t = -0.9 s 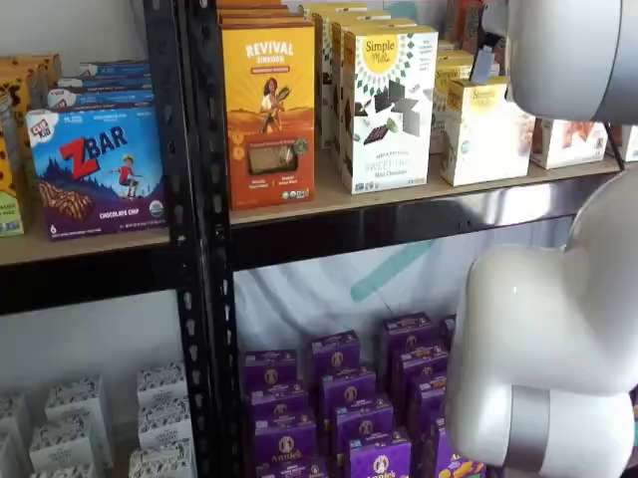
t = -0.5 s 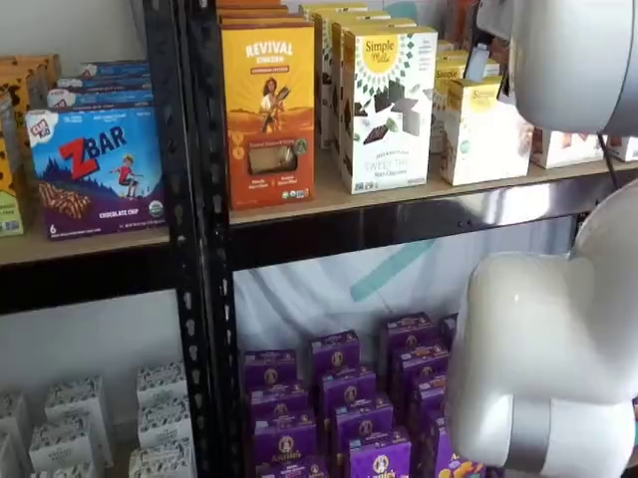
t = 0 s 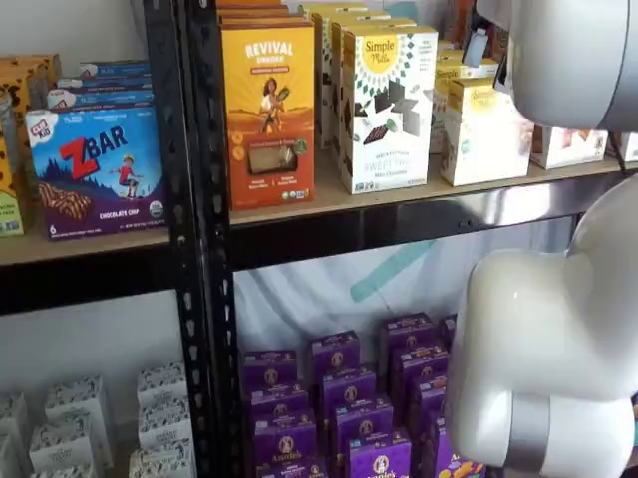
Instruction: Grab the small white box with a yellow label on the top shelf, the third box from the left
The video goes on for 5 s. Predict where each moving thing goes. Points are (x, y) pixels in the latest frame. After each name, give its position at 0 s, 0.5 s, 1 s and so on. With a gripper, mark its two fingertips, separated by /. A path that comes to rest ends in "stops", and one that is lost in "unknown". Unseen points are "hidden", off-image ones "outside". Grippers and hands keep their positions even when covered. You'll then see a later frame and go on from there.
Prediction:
small white box with yellow label: (486, 131) (486, 131) (486, 131) (486, 131) (486, 131) (487, 131) (488, 131) (489, 131) (490, 131) (494, 130) (503, 140)
robot gripper: (471, 66)/(499, 91) (469, 70)/(496, 99) (470, 79)/(499, 108) (472, 86)/(501, 115) (474, 92)/(502, 122) (476, 96)/(498, 122) (478, 100)/(494, 121) (480, 105)/(490, 121) (480, 105)/(490, 121) (484, 102)/(494, 118) (492, 111)/(503, 127)

